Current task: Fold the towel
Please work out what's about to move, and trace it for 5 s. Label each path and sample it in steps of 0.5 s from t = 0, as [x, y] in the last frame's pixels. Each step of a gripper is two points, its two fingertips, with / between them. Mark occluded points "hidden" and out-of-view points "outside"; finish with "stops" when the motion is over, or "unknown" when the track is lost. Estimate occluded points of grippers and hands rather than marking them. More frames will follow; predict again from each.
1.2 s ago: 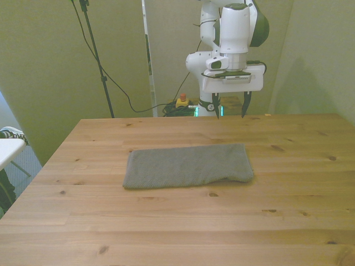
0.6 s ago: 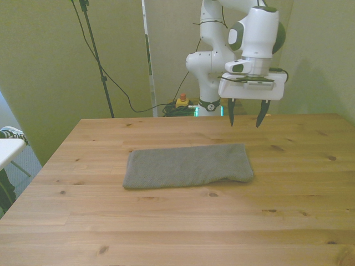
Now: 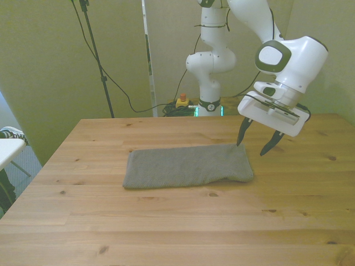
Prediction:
grey towel: [187, 166] [187, 166] [187, 166] [187, 166] [187, 166] [188, 165] [186, 164] [178, 161] [168, 158] [159, 162] [156, 164]
gripper: [239, 144]/[261, 153] [243, 151]/[264, 161] [232, 150]/[251, 162] [221, 151]/[241, 164] [221, 156]/[232, 163] [226, 158]/[230, 161] [228, 145]/[228, 145] [197, 140]/[198, 140] [176, 131]/[177, 131] [157, 139]/[158, 140] [151, 148]/[152, 148]

